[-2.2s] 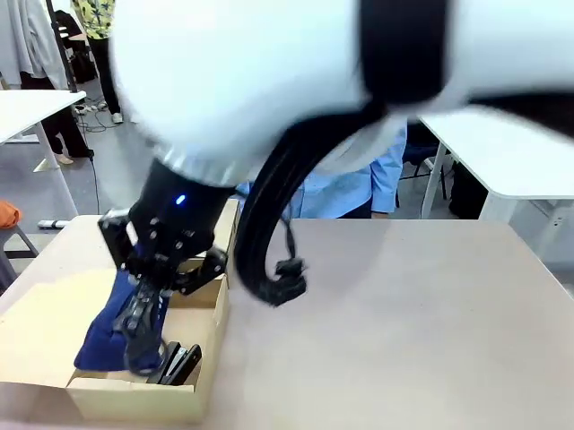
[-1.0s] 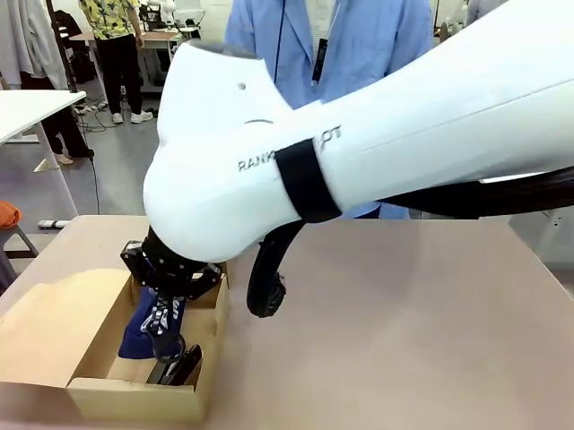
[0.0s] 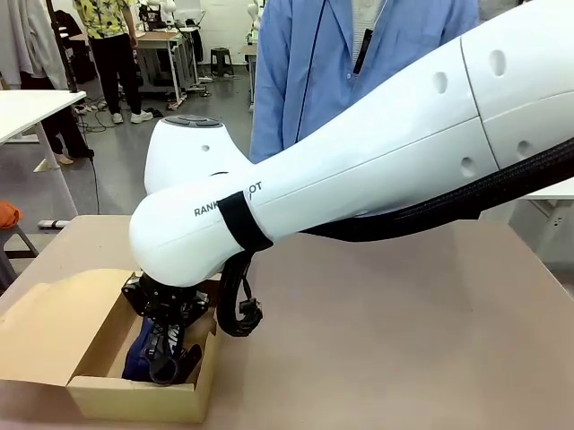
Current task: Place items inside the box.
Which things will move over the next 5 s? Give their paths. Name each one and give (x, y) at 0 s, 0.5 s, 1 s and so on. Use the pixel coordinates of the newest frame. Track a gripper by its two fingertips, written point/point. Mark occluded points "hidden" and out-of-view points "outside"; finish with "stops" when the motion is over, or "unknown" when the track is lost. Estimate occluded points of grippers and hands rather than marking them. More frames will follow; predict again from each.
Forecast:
robot's left gripper: outside outside outside outside outside outside outside outside outside (16, 203)/(23, 208) (13, 255)/(17, 218)
robot's right gripper: (176, 337)/(149, 331) (176, 336)/(147, 328) (184, 329)/(132, 311) (244, 297)/(192, 268) (269, 302)/(219, 265) (383, 223)/(358, 165) (546, 245)/(562, 175) (526, 262)/(537, 197) (539, 259)/(553, 192) stops

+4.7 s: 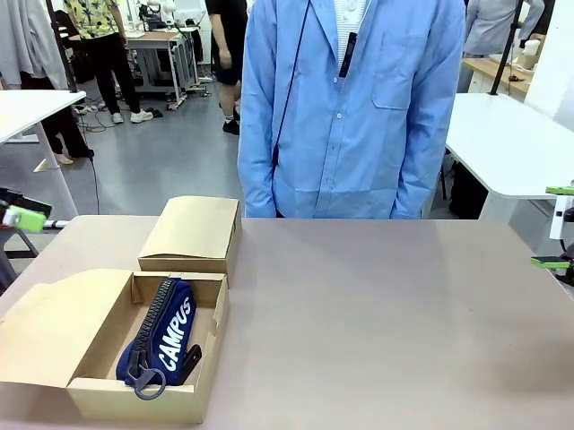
navy CAMPUS pencil case: (161, 333) (161, 333) (161, 333) (161, 333) (161, 333) (166, 336) (172, 340) (178, 343) stops
cardboard box with hinged lid: (124, 344) (124, 344) (124, 344) (124, 344) (124, 344) (125, 344) (128, 345) (130, 346) (144, 346) (160, 345) (175, 347)
black stapler: (176, 365) (176, 365) (176, 365) (176, 365) (176, 365) (182, 367) (190, 369) (198, 371) stops
robot's left gripper: (41, 229)/(48, 213) (6, 253)/(7, 216) (18, 259)/(28, 221) outside/(10, 251) (6, 313)/(28, 281) (11, 334)/(41, 301) (15, 349)/(50, 314) (22, 333)/(57, 297) (12, 316)/(54, 274) (45, 306)/(87, 259) (145, 299)/(168, 259)

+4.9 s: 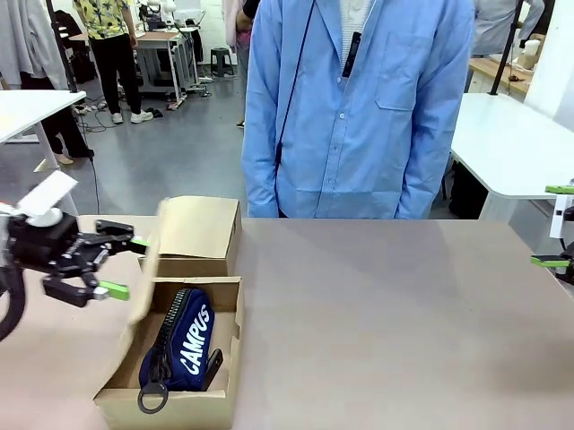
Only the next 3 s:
robot's left gripper: (130, 294)/(155, 252) (177, 333)/(197, 294) (180, 330)/(199, 292) (77, 301)/(119, 267) outside/(30, 246) (1, 209)/(23, 239) outside/(23, 238)

